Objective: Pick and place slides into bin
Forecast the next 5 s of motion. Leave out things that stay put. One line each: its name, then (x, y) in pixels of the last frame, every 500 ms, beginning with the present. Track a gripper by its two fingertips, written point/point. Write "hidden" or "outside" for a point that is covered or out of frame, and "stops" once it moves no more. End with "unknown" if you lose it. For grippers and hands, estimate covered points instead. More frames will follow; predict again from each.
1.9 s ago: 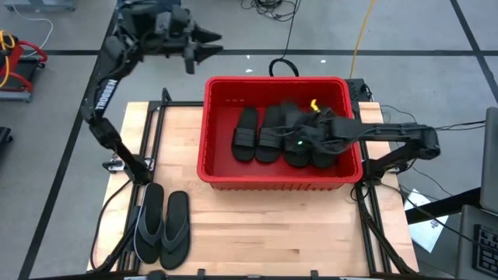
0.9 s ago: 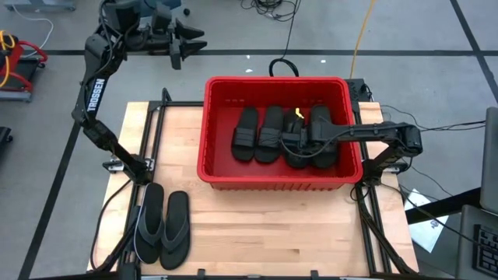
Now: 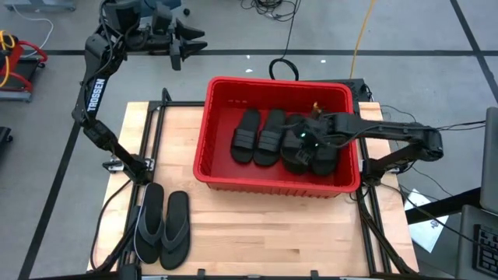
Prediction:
black slide sandal: (295, 143) (294, 144) (293, 145) (293, 145) (296, 142) (299, 139) (301, 137) stops
robot's left gripper: (203, 34)/(206, 44) (204, 36)/(207, 45) (204, 41)/(206, 50) (203, 45)/(205, 55) (203, 45)/(205, 55) (203, 45)/(205, 55) (203, 46)/(206, 55) (203, 46)/(206, 56) (207, 50)/(209, 61) (205, 79)/(204, 87) (189, 125)/(189, 126)
robot's right gripper: (301, 149)/(306, 142) (301, 141)/(303, 135) (296, 146)/(296, 140) (297, 153)/(297, 146) (297, 148)/(297, 146) (307, 145)/(307, 145) (309, 134)/(309, 134) (306, 137)/(306, 135) (309, 137)/(309, 131) (304, 115)/(305, 108) (309, 118)/(309, 117)

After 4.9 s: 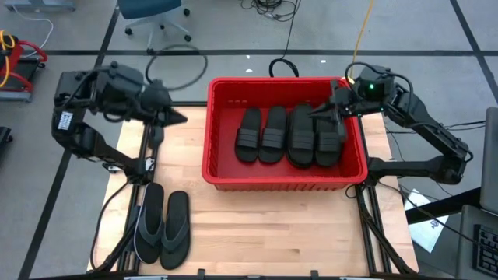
black flip-flop with grey strap: (176, 230) (176, 230) (176, 230) (176, 230) (176, 230) (176, 230) (176, 230) (181, 236) (193, 251) (200, 204) (207, 142)
robot's left gripper: (188, 118)/(188, 119) (197, 137)/(197, 137) (177, 203)/(177, 204) (188, 234)/(194, 239) (175, 228)/(187, 237) (173, 231)/(181, 243) (172, 238)/(178, 250) (179, 241)/(179, 242) (188, 262)/(188, 262) (183, 265)/(183, 265) (202, 158)/(202, 158)
robot's right gripper: (309, 115)/(309, 114) (294, 138)/(294, 138) (280, 158)/(280, 158) (291, 161)/(291, 161) (291, 160)/(291, 159) (290, 155)/(290, 154) (290, 151)/(290, 151) (290, 152)/(290, 151) (290, 151)/(290, 151) (290, 149)/(290, 149) (288, 139)/(288, 139)

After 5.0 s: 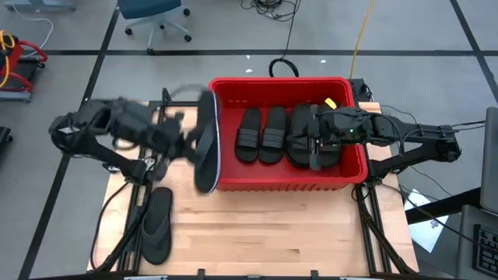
black flip-flop with grey strap: (207, 142) (235, 137) (263, 132) (273, 129) (272, 131) stops
robot's left gripper: (202, 158)/(202, 158) (253, 130)/(253, 130) (273, 133)/(273, 133) (274, 135)/(274, 135) (274, 138)/(274, 138) (276, 140)/(276, 141) (277, 134)/(279, 142) (251, 133)/(251, 138) (255, 144)/(255, 144) (258, 147)/(258, 147) (247, 139)/(247, 139)
robot's right gripper: (288, 139)/(288, 139) (292, 126)/(292, 126) (306, 113)/(306, 113) (307, 111)/(307, 111) (307, 110)/(307, 110) (307, 111)/(307, 111) (307, 112)/(307, 112) stops

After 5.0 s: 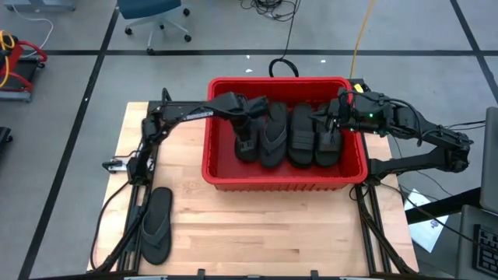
black flip-flop with grey strap: (157, 226) (157, 226) (157, 226) (157, 226) (157, 226) (157, 226) (157, 226) (157, 226) (162, 226) (176, 231) (196, 220)
robot's left gripper: (247, 139)/(247, 139) (224, 124)/(224, 124) (172, 180)/(172, 180) (167, 215)/(168, 217) (163, 228)/(168, 236) (157, 229)/(164, 235) (156, 223)/(162, 229) (158, 229)/(164, 237) (161, 233)/(162, 236) (175, 247)/(175, 247) (183, 232)/(183, 232)

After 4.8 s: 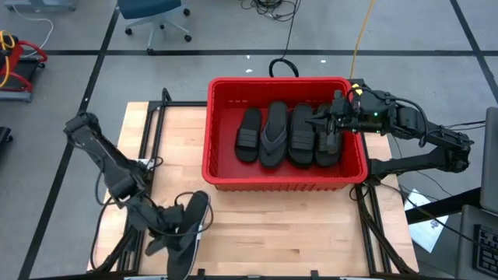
black flip-flop with grey strap: (188, 236) (207, 196) (226, 155) (244, 114) (248, 131) (248, 133) stops
robot's left gripper: (181, 251)/(181, 251) (181, 188)/(181, 188) (201, 144)/(201, 144) (242, 124)/(242, 124) (252, 135)/(252, 135) (252, 135)/(252, 135) (250, 145)/(250, 145) (255, 141)/(255, 141) (255, 143)/(256, 146) (254, 133)/(257, 143) (256, 122)/(257, 129)
robot's right gripper: (306, 119)/(306, 119) (306, 120)/(306, 120) (306, 120)/(306, 120) (306, 120)/(306, 120) (307, 122)/(307, 122) (306, 121)/(306, 121) (306, 121)/(306, 121) (306, 121)/(306, 121) (306, 121)/(306, 121) (306, 121)/(306, 121) (305, 132)/(305, 132)

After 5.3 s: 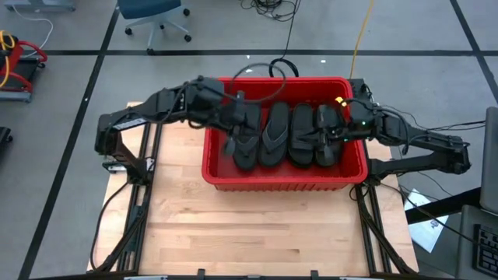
robot's left gripper: (261, 133)/(261, 133) (236, 141)/(236, 141) (222, 157)/(222, 157) (209, 147)/(209, 147) (196, 139)/(196, 139) (196, 139)/(196, 139) (199, 146)/(199, 146) (191, 152)/(191, 152) (191, 156)/(191, 156) (184, 148)/(184, 148) (185, 153)/(185, 153)
robot's right gripper: (298, 137)/(298, 137) (305, 136)/(305, 136) (305, 135)/(305, 135) (309, 146)/(309, 146) (329, 149)/(329, 149) (330, 149)/(330, 149) (337, 140)/(337, 140) (332, 147)/(332, 147) stops

